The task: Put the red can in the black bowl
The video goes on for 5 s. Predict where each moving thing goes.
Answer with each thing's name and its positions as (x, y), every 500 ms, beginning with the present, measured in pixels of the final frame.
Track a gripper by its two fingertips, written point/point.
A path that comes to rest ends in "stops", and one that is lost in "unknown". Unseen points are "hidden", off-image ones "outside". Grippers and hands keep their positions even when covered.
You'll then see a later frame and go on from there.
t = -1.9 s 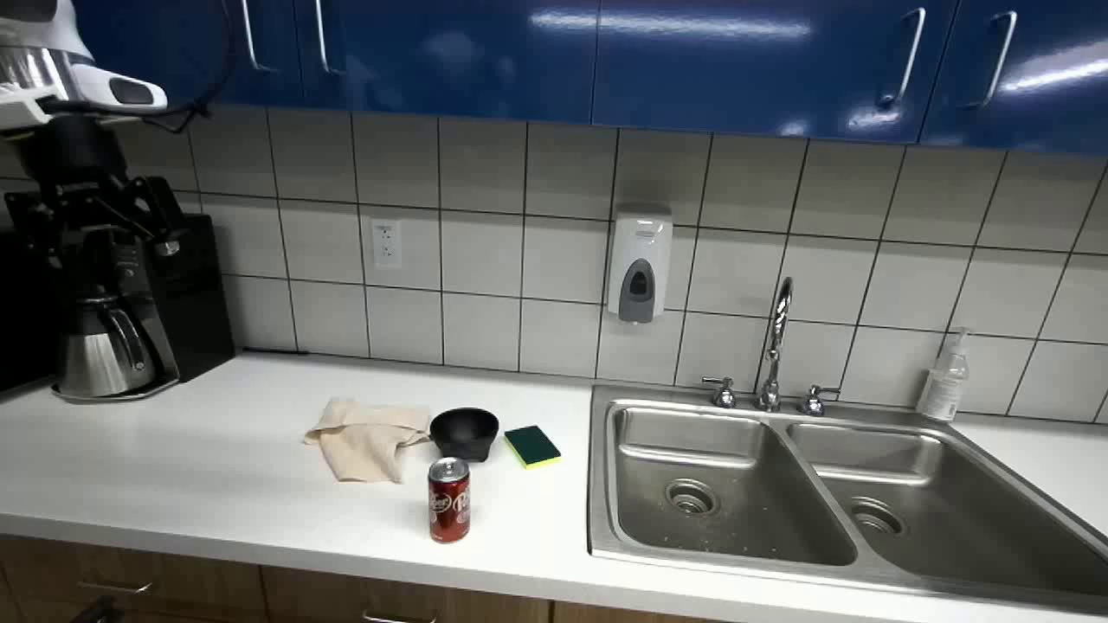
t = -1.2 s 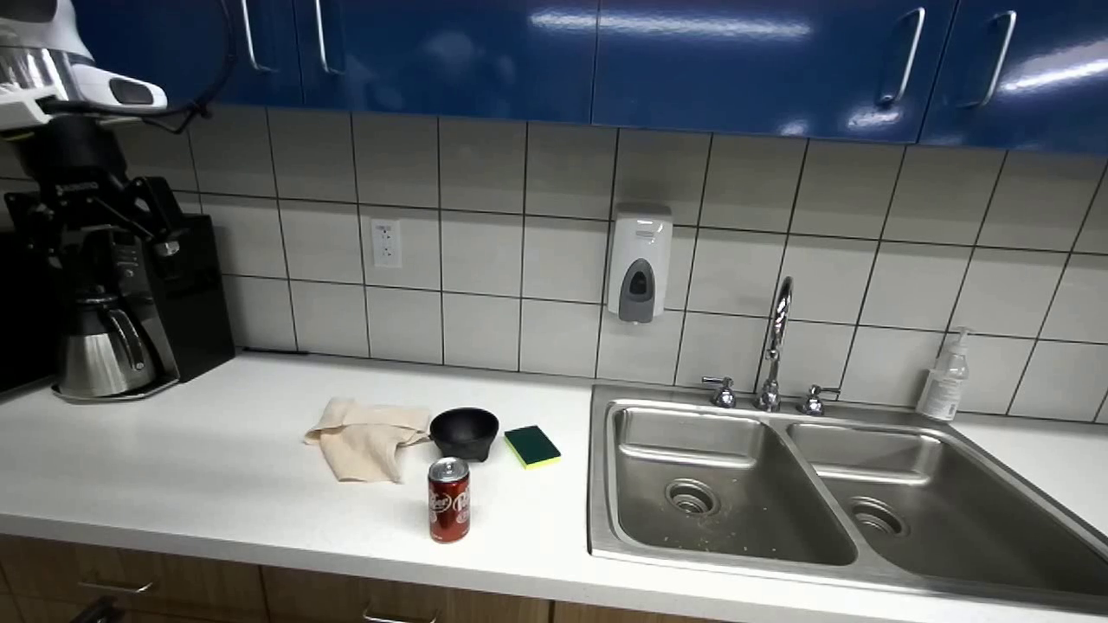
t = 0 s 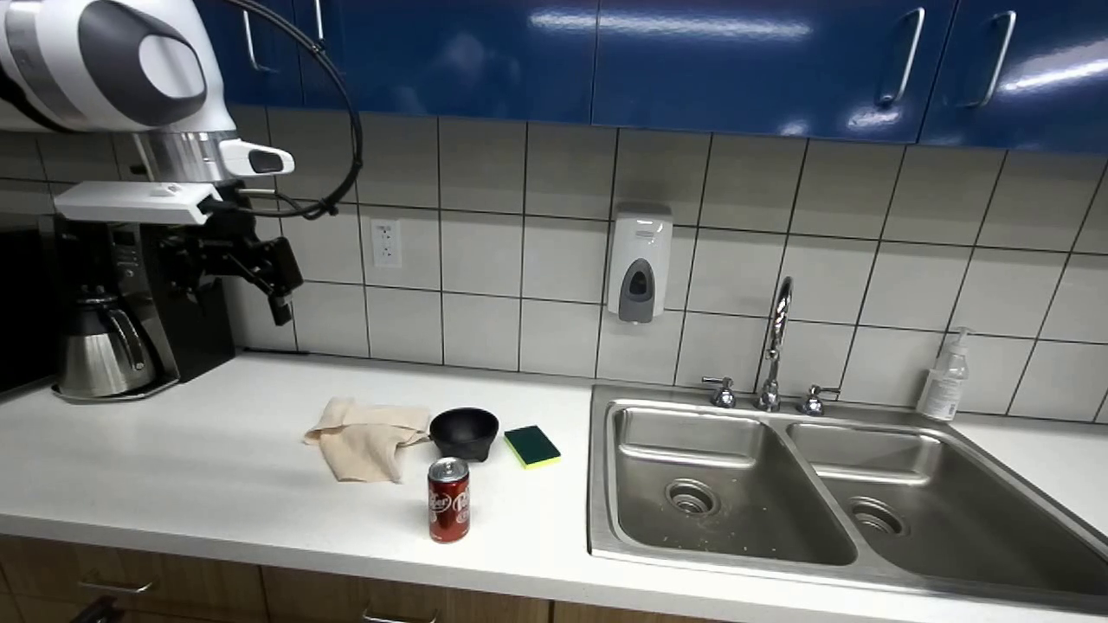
gripper: (283, 320)/(215, 319) (334, 343)/(271, 340) (369, 372)/(310, 369) (404, 397)/(346, 393) (435, 422)/(381, 414) (463, 439)/(412, 430) (474, 455)/(425, 445) (475, 475)/(425, 465) (476, 488)/(427, 478) (476, 498)/(428, 486) (469, 506)/(436, 496)

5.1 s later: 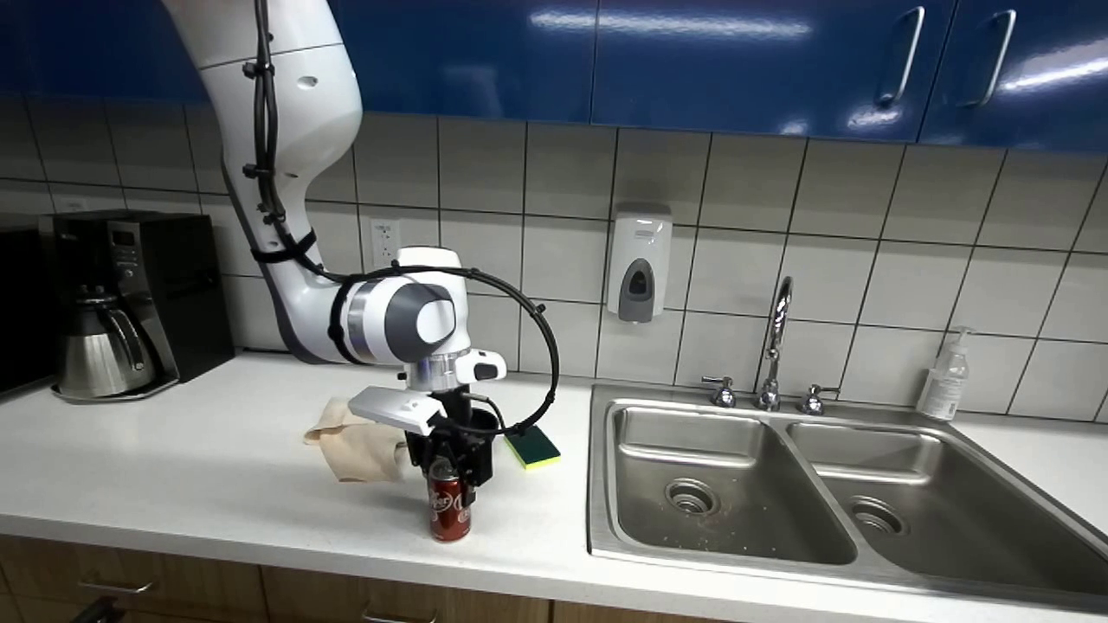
red soda can: (448, 500) (447, 492) (447, 454) (451, 423) (445, 403) (445, 394) (448, 388) (456, 398) (464, 410) (466, 413) (467, 422)
gripper: (469, 505)/(437, 496) (467, 499)/(434, 490) (467, 459)/(435, 452) (472, 426)/(440, 420) (466, 405)/(434, 400) (455, 393)/(425, 387) (464, 390)/(435, 385) (475, 399)/(448, 395) (480, 410)/(454, 407) (484, 407)/(454, 403) (487, 398)/(451, 394)

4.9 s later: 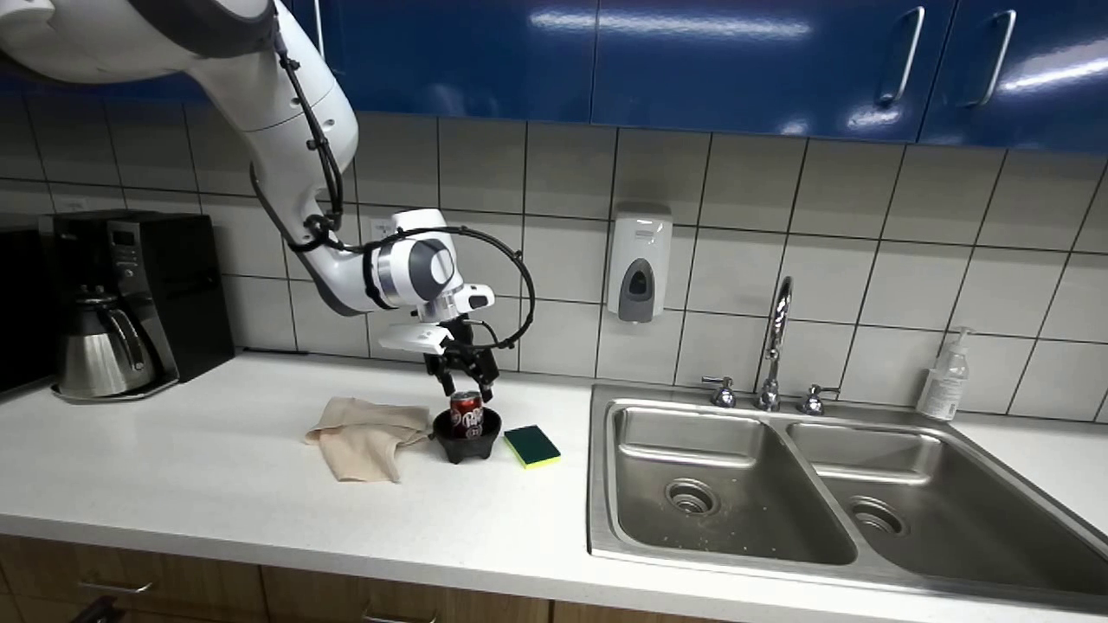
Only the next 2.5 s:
gripper: (488, 399)/(451, 395) (483, 387)/(447, 383) (479, 381)/(441, 378) (463, 396)/(421, 392) (438, 408)/(390, 402) (415, 418)/(359, 411)

